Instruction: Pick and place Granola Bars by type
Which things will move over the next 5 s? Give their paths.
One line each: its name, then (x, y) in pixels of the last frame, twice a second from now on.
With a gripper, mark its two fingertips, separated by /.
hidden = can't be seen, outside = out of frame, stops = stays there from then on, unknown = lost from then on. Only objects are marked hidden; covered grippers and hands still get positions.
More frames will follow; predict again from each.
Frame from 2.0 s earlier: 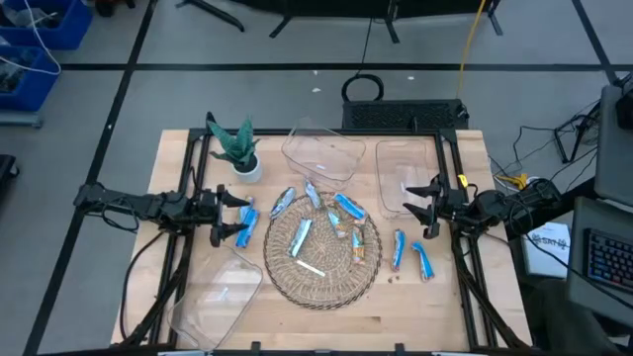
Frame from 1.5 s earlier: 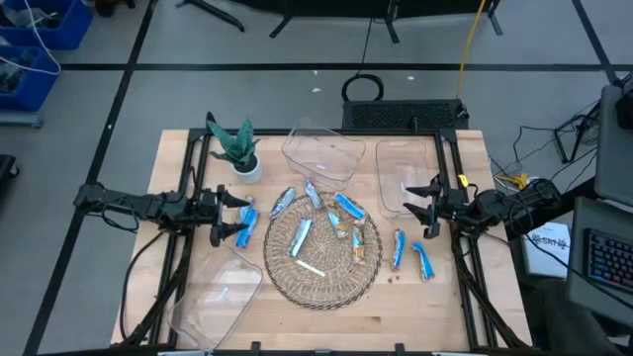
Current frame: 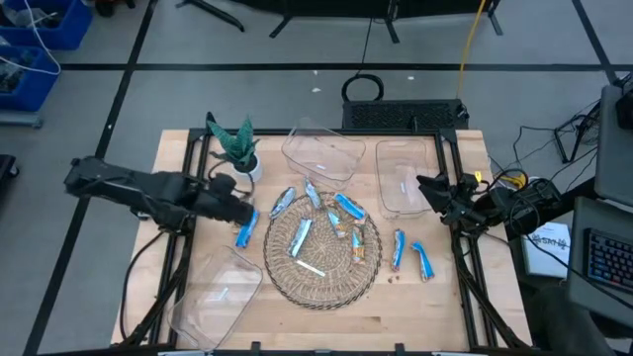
blue-wrapped granola bar: hidden (245, 211) (245, 211) (245, 211) (260, 207) (296, 187) (341, 168) (369, 178) (379, 181) (389, 185) hidden
robot's left gripper: (235, 208)/(250, 212) (222, 211)/(242, 216) (218, 217)/(238, 219) (229, 218)/(246, 220) (245, 217)/(247, 217) (297, 198)/(299, 199) (334, 173)/(335, 175) (364, 191)/(364, 192) (356, 175)/(362, 188) (330, 183)/(338, 198) (332, 215)/(337, 228)
robot's right gripper: (415, 189)/(414, 181) (415, 192)/(413, 183) (416, 193)/(414, 184) (417, 192)/(415, 183) (420, 190)/(417, 180) (406, 193)/(406, 181) (379, 179)/(385, 162) (364, 182)/(368, 167) (373, 171)/(373, 171) (391, 174)/(391, 174) (390, 183)/(391, 181)

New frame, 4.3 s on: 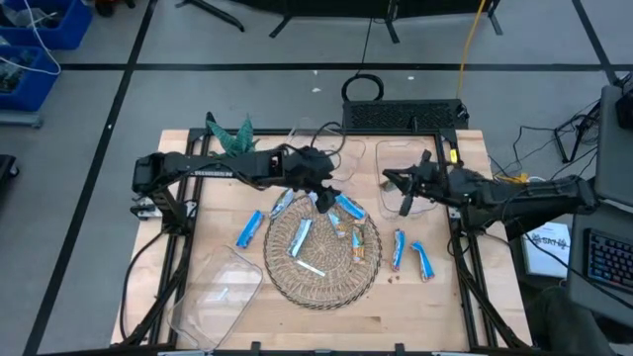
blue-wrapped granola bar: (389, 185) hidden (400, 201) stops
blue-wrapped granola bar: (336, 221) (336, 221) (336, 221) hidden hidden hidden (357, 159) (372, 152) (372, 160) (370, 163) (387, 167)
robot's left gripper: (332, 177)/(340, 192) (332, 206)/(337, 219) (336, 214)/(335, 231) (343, 217)/(333, 232) (341, 225)/(337, 231) (346, 210)/(346, 210) (363, 163)/(363, 163) (370, 151)/(370, 151) (372, 157)/(372, 157) (371, 154)/(372, 155) (348, 157)/(355, 172)
robot's right gripper: (384, 170)/(384, 170) (391, 181)/(391, 181) (384, 188)/(388, 179) (378, 188)/(384, 176) (375, 181)/(379, 171) (378, 178)/(382, 169) (374, 178)/(379, 164) (371, 168)/(375, 155) (359, 166)/(362, 153) (350, 166)/(350, 165) (387, 162)/(388, 162)

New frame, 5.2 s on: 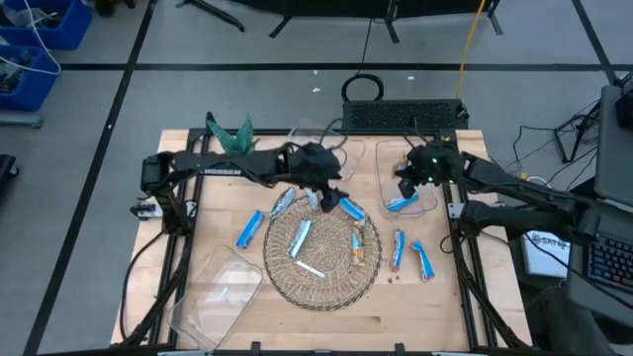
blue-wrapped granola bar: (399, 169) (393, 174) (396, 176) (391, 181) (388, 184) (388, 184) (388, 184) (388, 184) (386, 184) stops
robot's left gripper: (342, 179)/(349, 196) (345, 205)/(350, 223) (348, 206)/(353, 224) (349, 208)/(353, 226) (349, 217)/(340, 238) (356, 227)/(342, 242) (325, 179)/(331, 200) (279, 169)/(293, 185) (245, 159)/(262, 173) stops
robot's right gripper: (396, 171)/(396, 171) (387, 181)/(387, 181) (391, 182)/(392, 181) (386, 182)/(391, 181) (380, 174)/(377, 172) (396, 167)/(390, 164) (377, 189)/(374, 185) (345, 212)/(349, 204) (347, 214)/(352, 206) (345, 209)/(350, 201) (347, 204)/(352, 196)

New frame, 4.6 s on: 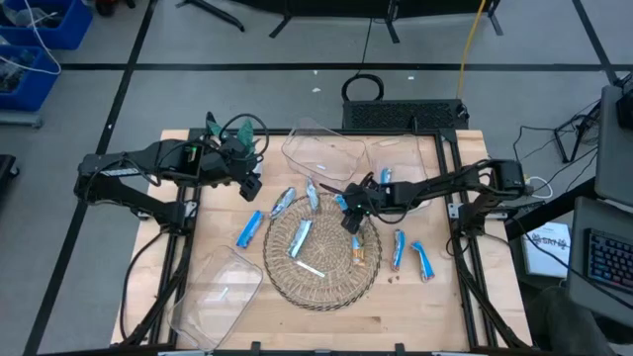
robot's right gripper: (344, 211)/(349, 203) (348, 203)/(353, 196) (337, 203)/(341, 197) (342, 213)/(347, 206) (349, 206)/(349, 205) (343, 210)/(345, 207) (316, 214)/(319, 204) (325, 217)/(333, 205) (341, 202)/(351, 191) (346, 208)/(355, 197) (350, 208)/(356, 201)

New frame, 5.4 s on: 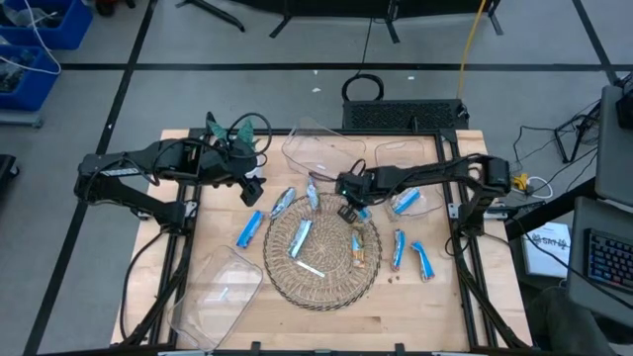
blue-wrapped granola bar: (359, 206) (382, 198) (398, 190) (402, 186) stops
orange and blue granola bar: (358, 248) (358, 248) (358, 248) (358, 248) (358, 248) hidden hidden hidden hidden (405, 175) (402, 177)
robot's left gripper: (253, 161)/(267, 178) (251, 155)/(266, 172) (254, 164)/(268, 180) (259, 174)/(274, 188) (267, 179)/(283, 193) (267, 182)/(283, 196) (268, 183)/(282, 198) (268, 182)/(282, 198) (269, 181)/(283, 197) (269, 180)/(282, 196) (280, 200)/(297, 211)
robot's right gripper: (353, 200)/(353, 200) (396, 176)/(396, 175) (401, 185)/(406, 181) (381, 191)/(384, 175) (366, 239)/(354, 224) (365, 253)/(351, 243) (365, 251)/(357, 246) (353, 213)/(352, 212) (392, 171)/(392, 171) (396, 174)/(400, 169) (396, 178)/(405, 165)

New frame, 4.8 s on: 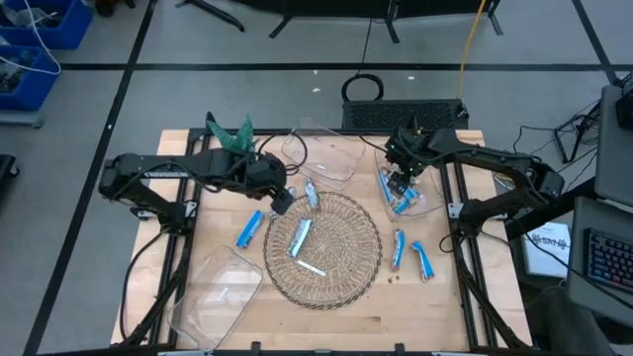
blue and silver granola bar: (300, 237) (300, 237) (300, 238) (301, 223) (304, 200) (308, 175) (311, 155) stops
robot's left gripper: (271, 185)/(288, 198) (285, 219)/(302, 230) (290, 233)/(307, 243) (305, 230)/(306, 231) (307, 149)/(308, 149) (311, 145)/(312, 146) (305, 141)/(313, 151) (286, 163)/(299, 175) (270, 192)/(284, 206) (266, 203)/(278, 216) (274, 206)/(275, 207)
robot's right gripper: (397, 178)/(405, 167) (395, 170)/(403, 156) (396, 162)/(405, 147) (394, 154)/(403, 140) (390, 154)/(400, 142) (377, 159)/(386, 147) (374, 161)/(382, 147) stops

